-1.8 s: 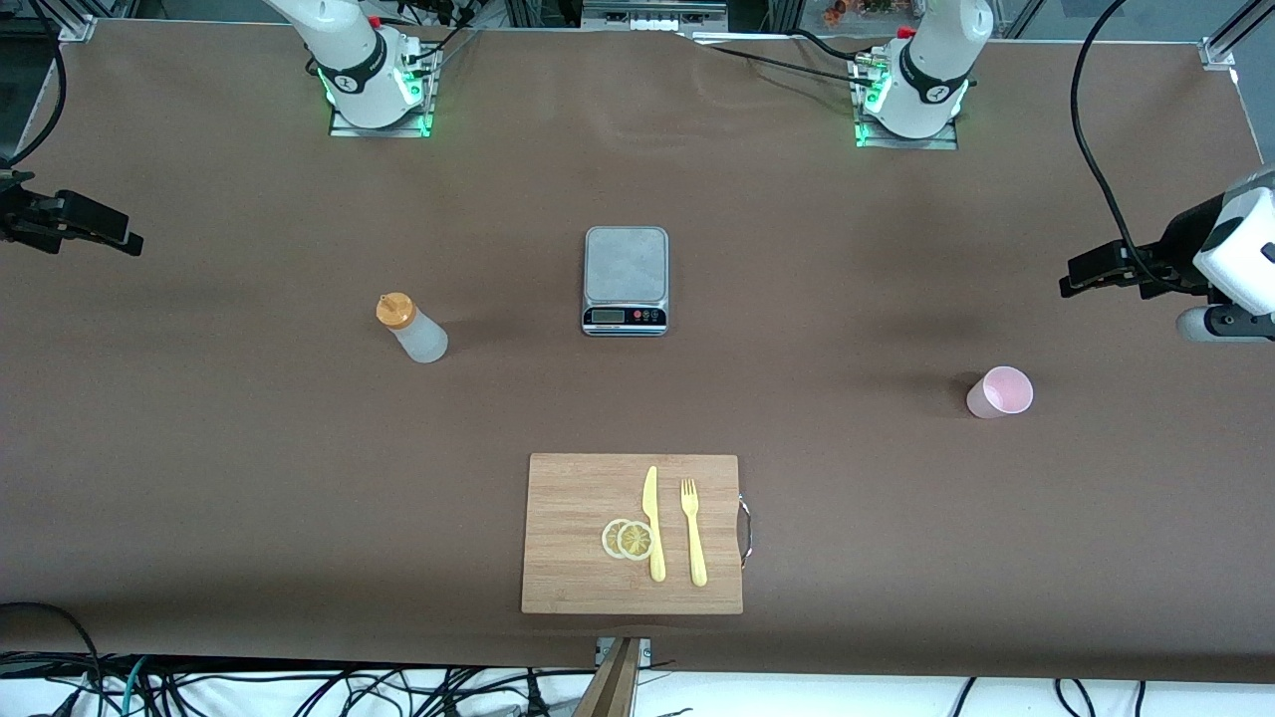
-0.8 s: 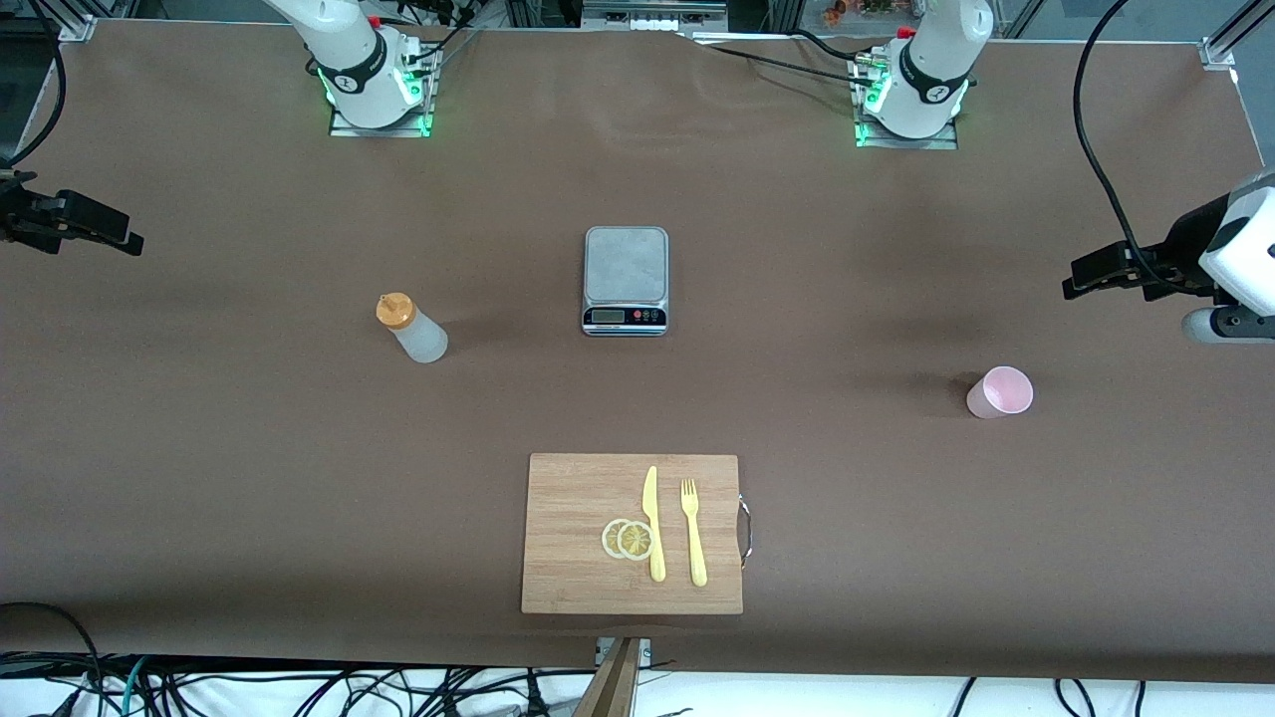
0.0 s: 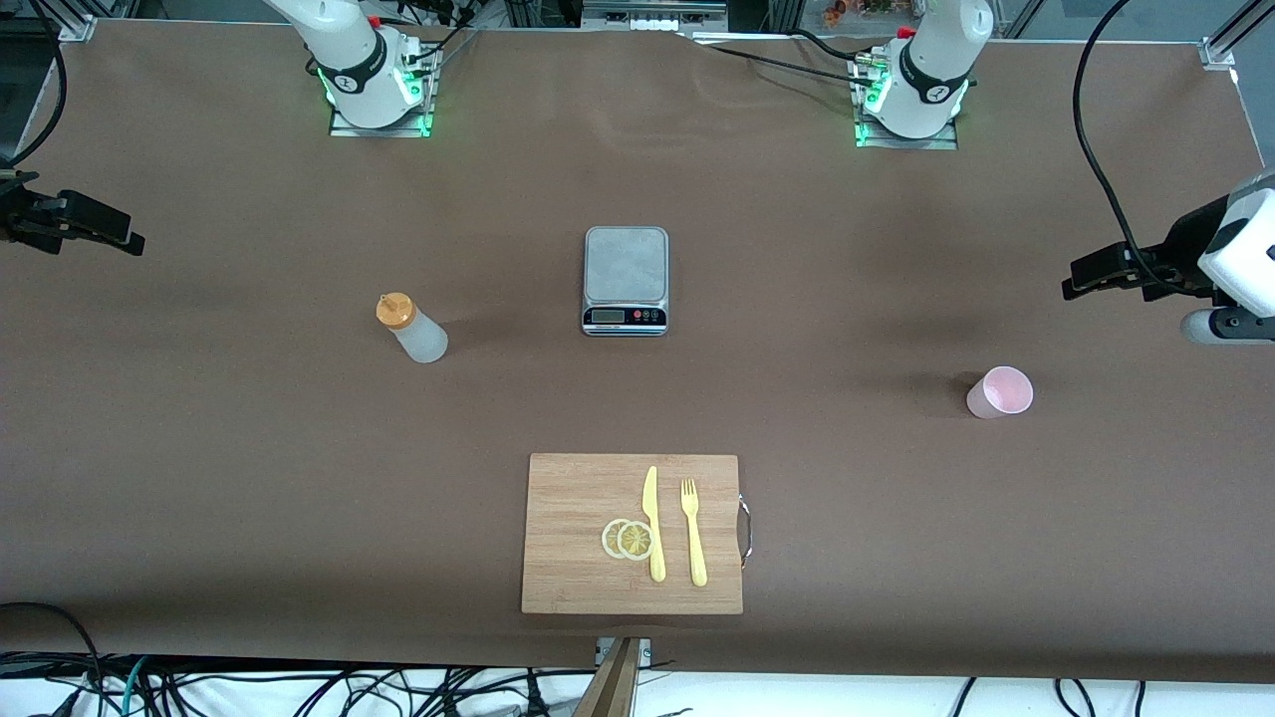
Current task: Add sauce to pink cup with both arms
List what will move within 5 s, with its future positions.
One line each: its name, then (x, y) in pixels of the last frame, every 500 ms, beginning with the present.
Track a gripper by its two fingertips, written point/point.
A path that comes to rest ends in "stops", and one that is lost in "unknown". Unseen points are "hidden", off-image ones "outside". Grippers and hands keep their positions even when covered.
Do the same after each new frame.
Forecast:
pink cup: (1000, 392) (1000, 392) (1000, 392) (1000, 392) (1000, 392) (1000, 392) (999, 392) (978, 392) (944, 391) (811, 358) (726, 312)
robot's left gripper: (1067, 291)/(1141, 292) (1063, 296)/(1136, 297) (1051, 335)/(1119, 333) (1029, 391)/(1088, 393) (1012, 395)/(1065, 399) (1003, 389)/(1054, 394) (1008, 390)/(1037, 395) (1022, 393)/(1023, 393) (972, 394)/(973, 395) (835, 362)/(836, 362) (727, 302)/(729, 302)

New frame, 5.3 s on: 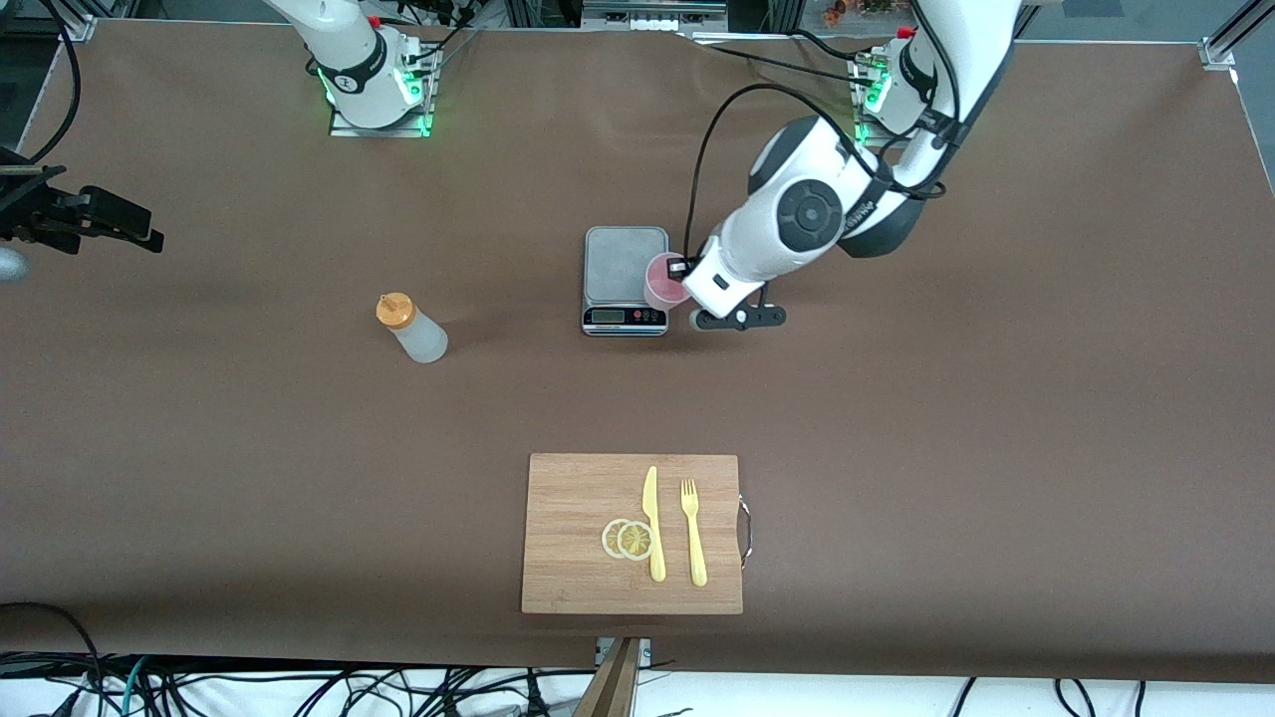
pink cup: (667, 281) (651, 270) (644, 263) stops
robot's left gripper: (689, 277)/(691, 277) (666, 259)/(668, 258) (663, 255)/(664, 255) (657, 251)/(661, 251) (646, 257)/(675, 251) (653, 266)/(709, 255) (772, 306)/(835, 302) (954, 328)/(1021, 324) (1053, 299)/(1124, 301) (1065, 296)/(1135, 300) (1069, 297)/(1143, 302)
robot's right gripper: (80, 246)/(157, 245) (82, 246)/(159, 245) (82, 246)/(159, 245) (82, 246)/(159, 245) (90, 240)/(166, 238) (144, 242)/(213, 224) (208, 288)/(248, 241) (278, 312)/(295, 256) (350, 342)/(352, 287) (399, 360)/(392, 307) (411, 360)/(402, 310)

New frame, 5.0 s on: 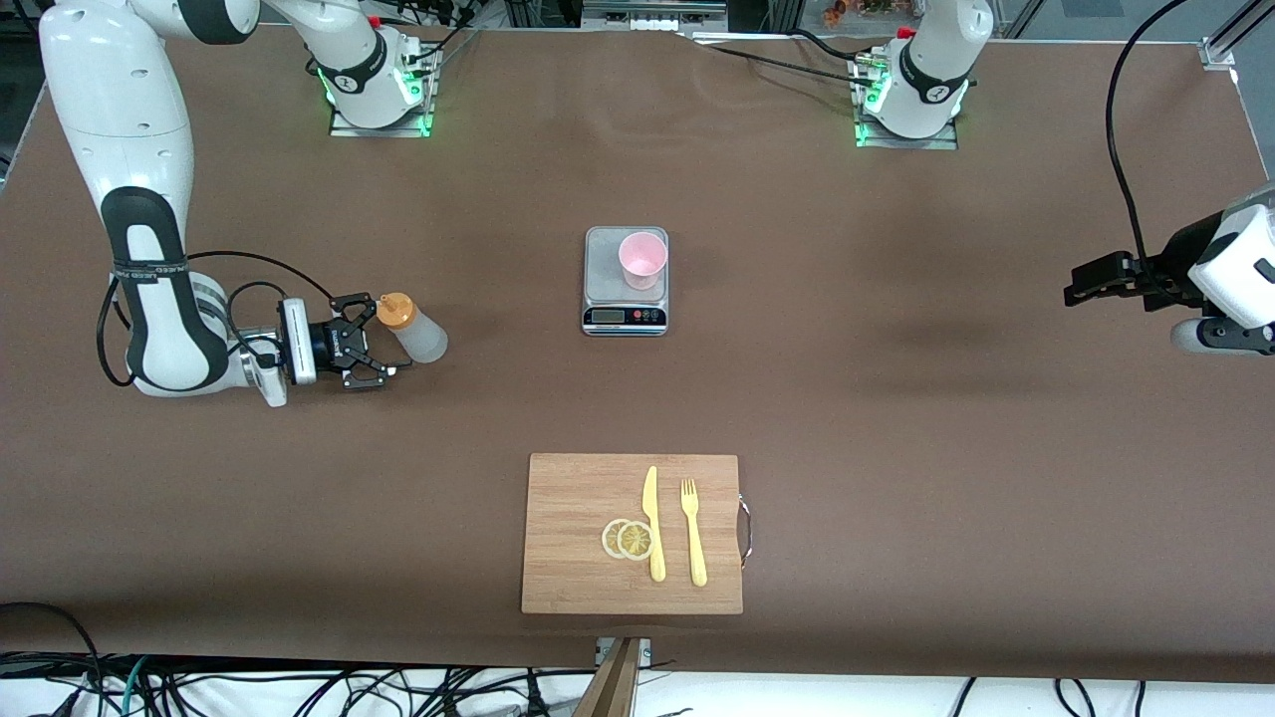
sauce bottle with orange cap: (412, 329) (420, 331) (420, 334) (433, 310) (480, 290) (521, 271) (539, 255) (552, 245) (558, 242) stops
robot's right gripper: (412, 360)/(403, 310) (430, 346)/(424, 316) (430, 343)/(425, 322) (447, 319)/(439, 297) (505, 292)/(502, 271) (521, 279)/(519, 259) (541, 264)/(541, 244) (549, 257)/(550, 238) (556, 253)/(557, 235) stops

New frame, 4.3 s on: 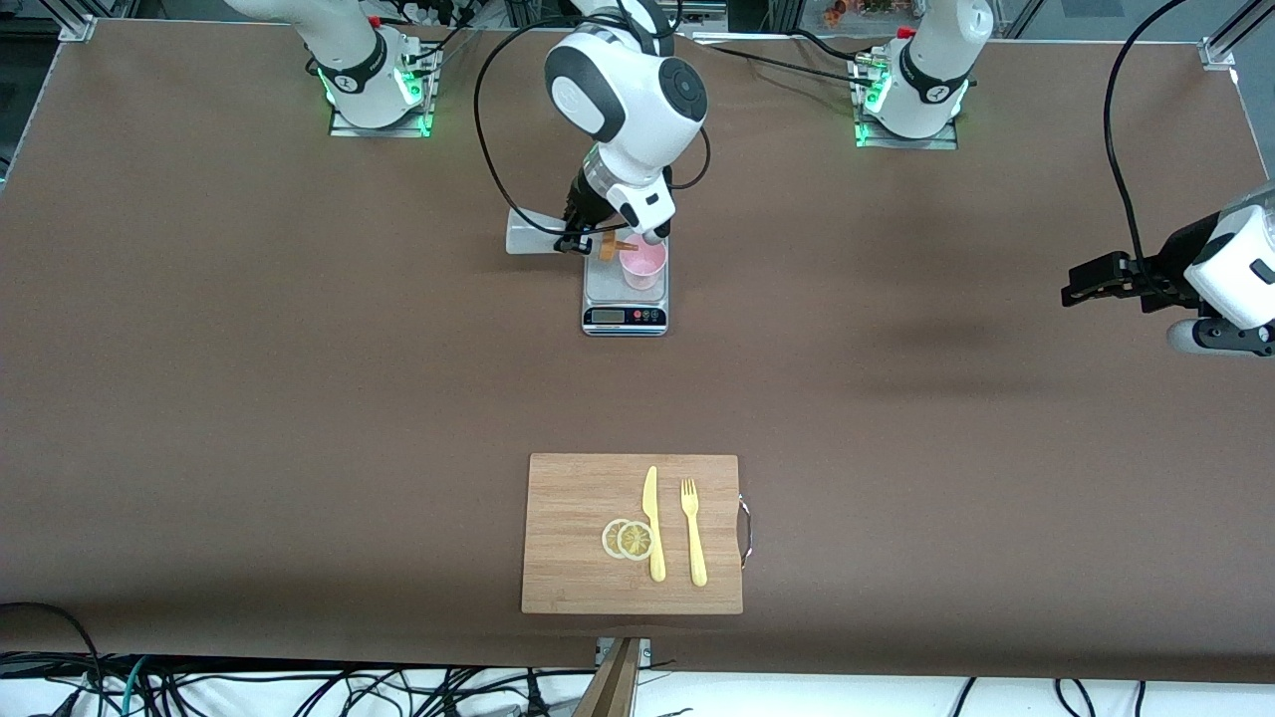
sauce bottle with orange cap: (564, 239) (562, 238) (561, 237) (560, 237) (567, 239) (559, 241) (543, 249) (498, 277) (434, 292) (388, 302) (366, 319)
robot's right gripper: (560, 249)/(561, 233) (558, 247)/(560, 231) (557, 246)/(559, 230) (555, 247)/(558, 231) (564, 250)/(568, 234) (556, 252)/(562, 236) (545, 254)/(551, 238) (486, 290)/(490, 270) (427, 305)/(428, 285) (394, 313)/(392, 294) (368, 327)/(363, 308)

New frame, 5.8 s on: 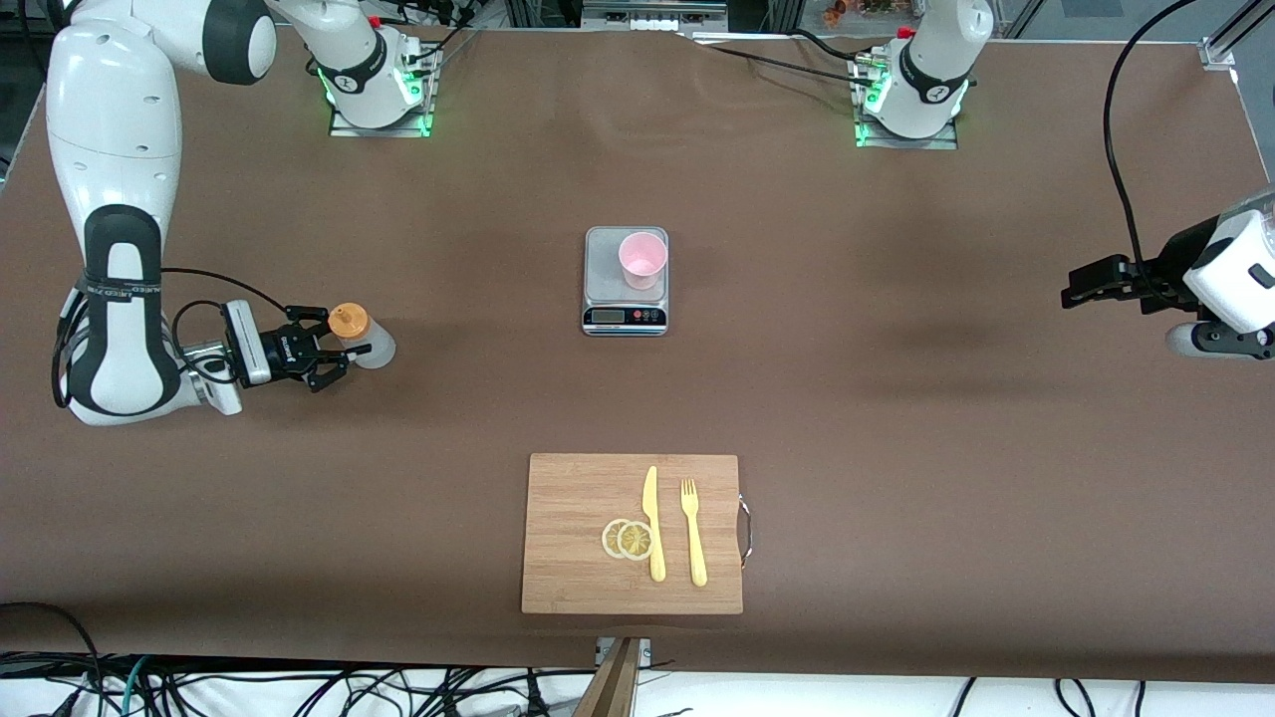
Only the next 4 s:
robot's right gripper: (370, 345)/(362, 322) (367, 352)/(347, 305) (319, 358)/(299, 308) (287, 345)/(265, 288) (249, 337)/(240, 276) (229, 309)/(250, 255) (150, 257)/(206, 224) (132, 244)/(207, 241) (115, 242)/(187, 243)

